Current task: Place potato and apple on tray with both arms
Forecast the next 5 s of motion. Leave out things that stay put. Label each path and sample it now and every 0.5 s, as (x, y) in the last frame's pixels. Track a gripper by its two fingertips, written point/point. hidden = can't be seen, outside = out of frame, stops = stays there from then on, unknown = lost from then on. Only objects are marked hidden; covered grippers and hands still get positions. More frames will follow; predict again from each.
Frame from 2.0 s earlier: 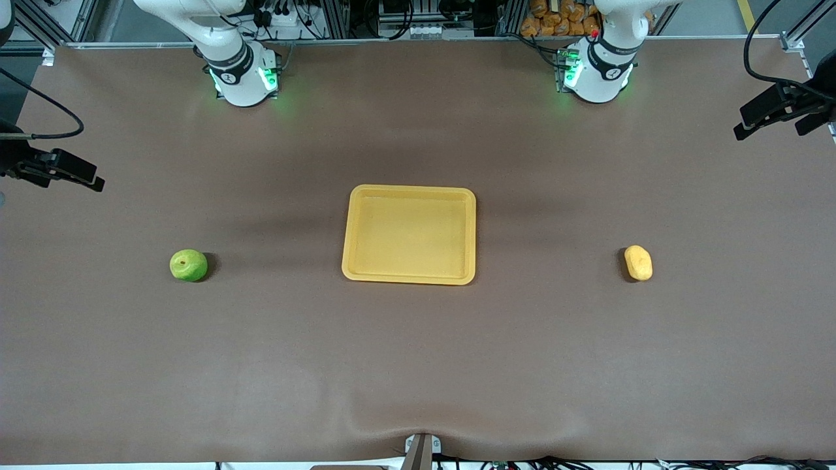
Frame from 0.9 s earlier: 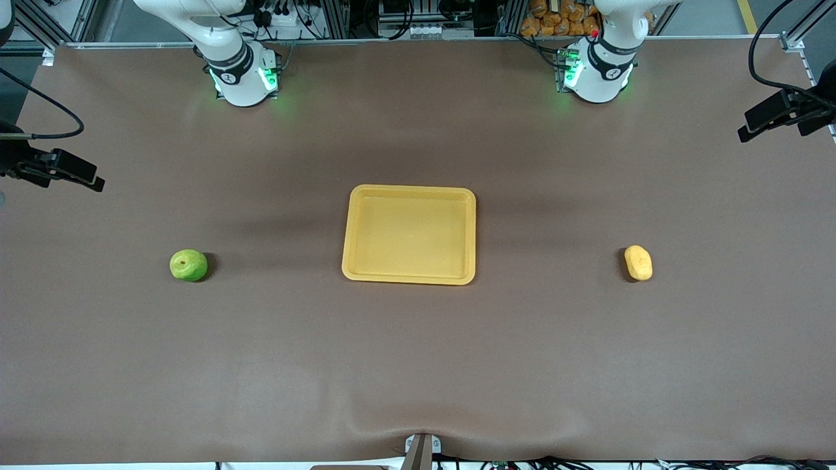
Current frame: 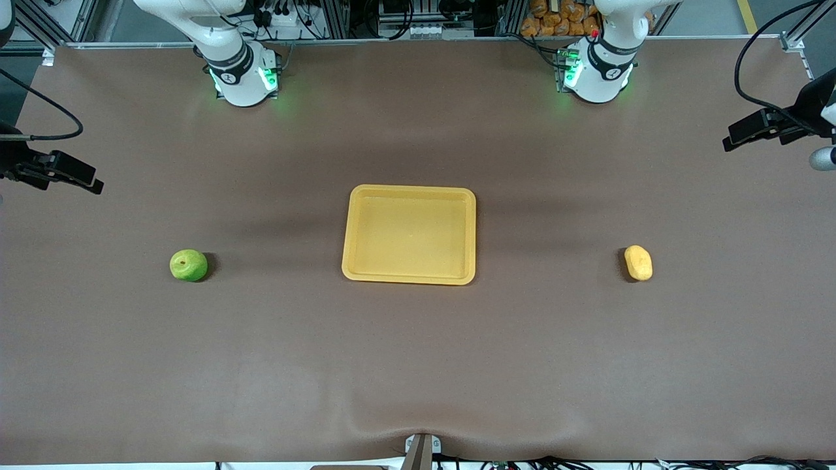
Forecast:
green apple: (188, 265) (188, 265) (188, 265) (188, 265) (188, 265) (188, 265) (188, 265) (188, 265) (190, 269) (222, 270) (277, 259)
robot's left gripper: (729, 149)/(782, 142) (715, 171)/(766, 165) (691, 198)/(737, 192) (668, 235)/(709, 231) (664, 253)/(701, 248) (640, 264)/(675, 261) (629, 267)/(663, 264) (629, 268)/(664, 263) (627, 269)/(661, 265) (629, 269)/(653, 265) (630, 273)/(649, 270)
robot's right gripper: (50, 185)/(99, 189) (64, 208)/(112, 212) (72, 218)/(118, 223) (92, 238)/(133, 244) (134, 253)/(171, 258) (156, 261)/(190, 266) (165, 258)/(197, 262) (169, 258)/(201, 263) (173, 263)/(202, 267) (189, 271)/(222, 270) (255, 255)/(286, 252)

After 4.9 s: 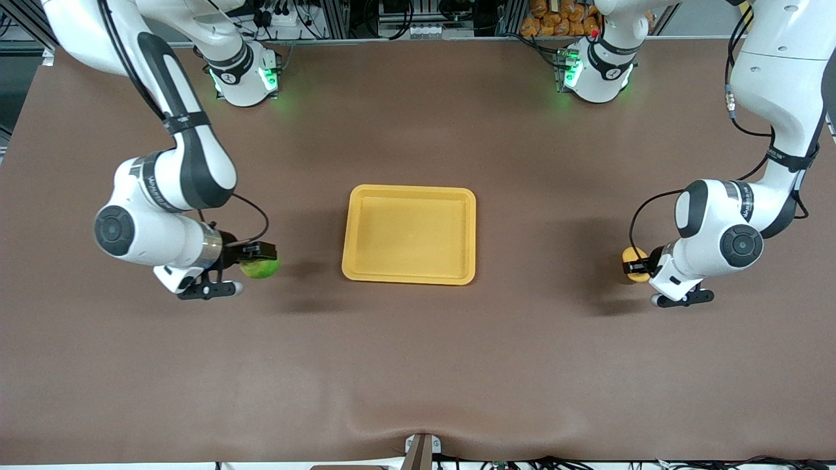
green apple: (259, 262) (322, 249) (361, 231) stops
yellow potato: (636, 265) (630, 269) (592, 259) hidden hidden hidden hidden hidden hidden (452, 230) (452, 230)
robot's left gripper: (631, 270)/(650, 267) (624, 274)/(644, 273) (583, 264)/(604, 264) (513, 247)/(534, 246) (477, 236)/(498, 235) (457, 233)/(477, 232) (450, 232)/(469, 231) (447, 233)/(466, 232) (444, 234)/(470, 232) (448, 243)/(483, 238) (534, 259)/(574, 244)
robot's right gripper: (242, 259)/(273, 256) (308, 244)/(340, 244) (344, 223)/(375, 229) (346, 222)/(376, 228) (344, 222)/(377, 229) (309, 241)/(344, 249) (214, 248)/(253, 253) (120, 210)/(162, 214) (55, 169)/(106, 173) (35, 153)/(86, 160) (43, 143)/(92, 153)

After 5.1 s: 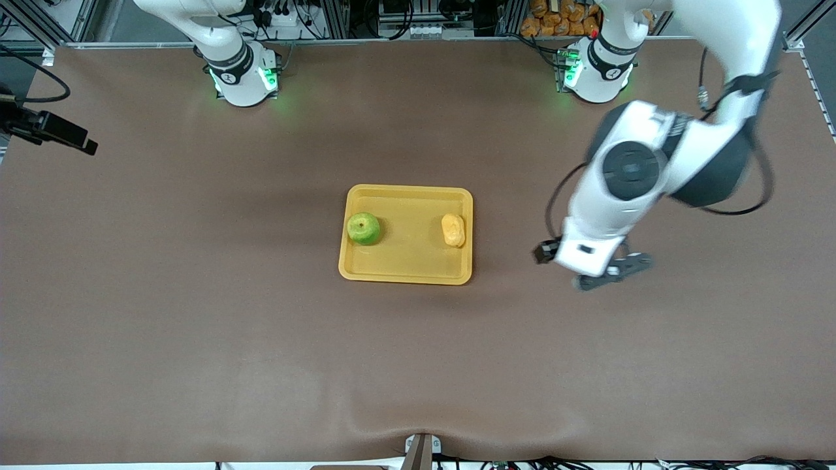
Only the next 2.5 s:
robot's left gripper: (550, 259)/(591, 243) (650, 242)/(699, 227) (698, 200)/(752, 185) (738, 141)/(795, 133) (737, 124)/(794, 117) (727, 129)/(783, 122)
robot's right gripper: (44, 141)/(93, 150) (36, 128)/(86, 136) (32, 134)/(83, 140) (30, 147)/(81, 153) (37, 151)/(91, 155) (30, 149)/(83, 154)

